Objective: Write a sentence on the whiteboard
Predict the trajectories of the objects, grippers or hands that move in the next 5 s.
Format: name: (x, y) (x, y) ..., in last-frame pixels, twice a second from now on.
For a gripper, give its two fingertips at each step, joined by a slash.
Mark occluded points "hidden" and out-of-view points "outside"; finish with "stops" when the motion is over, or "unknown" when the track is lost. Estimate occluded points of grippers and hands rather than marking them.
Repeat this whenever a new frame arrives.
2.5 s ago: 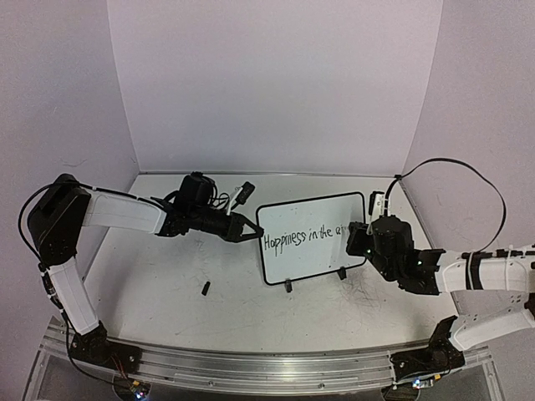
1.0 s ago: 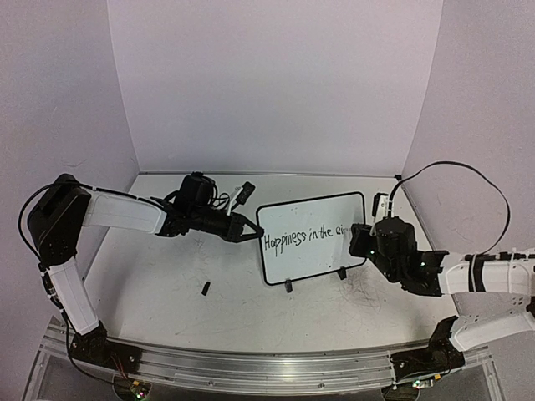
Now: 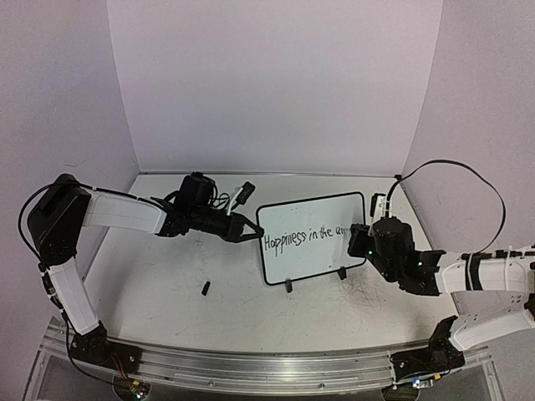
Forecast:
white marker pen: (357, 231) (357, 233) (358, 234) (359, 230) (360, 226) (362, 225) (363, 229) (368, 227) (378, 220) (382, 217) (378, 221)
left gripper: (264, 233)/(263, 229) (264, 233)/(263, 229) (264, 233)/(263, 229) (264, 233)/(263, 229) (264, 233)/(263, 229) (264, 233)/(263, 229) (264, 233)/(263, 229) (265, 235)/(264, 231) (265, 239)/(266, 235) (252, 234)/(253, 229) (226, 236)/(226, 231)
right gripper: (350, 229)/(353, 225) (351, 231)/(353, 227) (351, 232)/(354, 228) (352, 229)/(354, 224) (353, 224)/(356, 220) (354, 223)/(356, 219) (355, 227)/(357, 223) (361, 225)/(363, 221) (371, 219)/(373, 214) (376, 216)/(378, 211) (372, 219)/(373, 214)

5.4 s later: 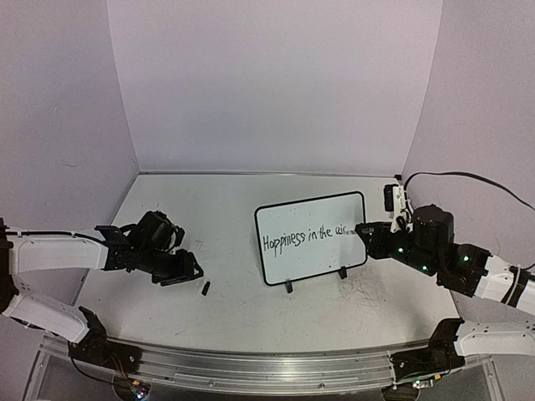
white marker pen: (360, 231) (356, 229) (353, 232) (350, 234) (298, 257) (278, 270) (277, 273) (278, 274) (274, 279) (265, 281) (248, 286)
black marker cap: (206, 288) (206, 288) hidden (211, 262) (238, 285) (246, 294) (246, 295) (247, 296) (247, 296) (241, 296) hidden
left gripper: (201, 277)/(203, 272) (204, 291)/(206, 283) (206, 296)/(209, 286) (210, 275)/(210, 269) (237, 292)/(236, 287) (245, 301)/(243, 296) (245, 301)/(243, 297) (246, 302)/(243, 297) (246, 302)/(243, 297) (243, 302)/(239, 295) (230, 304)/(225, 296)
right gripper: (355, 231)/(356, 226) (354, 227)/(356, 223) (352, 230)/(353, 226) (345, 233)/(347, 228) (295, 256)/(295, 251) (274, 268)/(274, 262) (273, 270)/(274, 265) (274, 272)/(275, 266) (270, 278)/(270, 272) (261, 283)/(261, 277) (245, 287)/(244, 281)

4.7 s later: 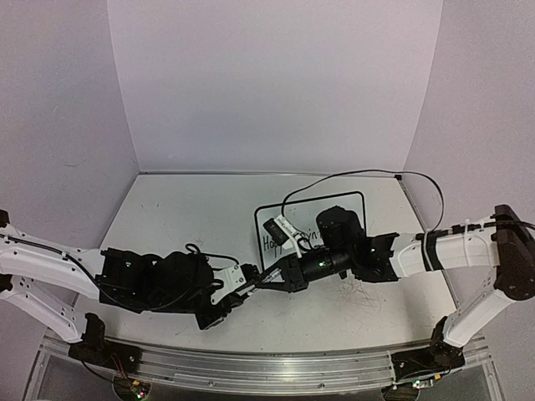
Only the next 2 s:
white marker pen: (259, 282) (237, 290) (237, 310) (235, 317) (240, 323)
black marker cap: (237, 295) hidden (219, 320) (218, 326) (220, 328)
left gripper: (242, 302)/(237, 293) (220, 307)/(214, 298) (233, 282)/(205, 277) (216, 251)/(191, 236) (222, 236)/(191, 224)
right gripper: (256, 286)/(255, 280) (235, 288)/(234, 282) (234, 308)/(233, 303) (244, 305)/(241, 296) (302, 277)/(288, 252)

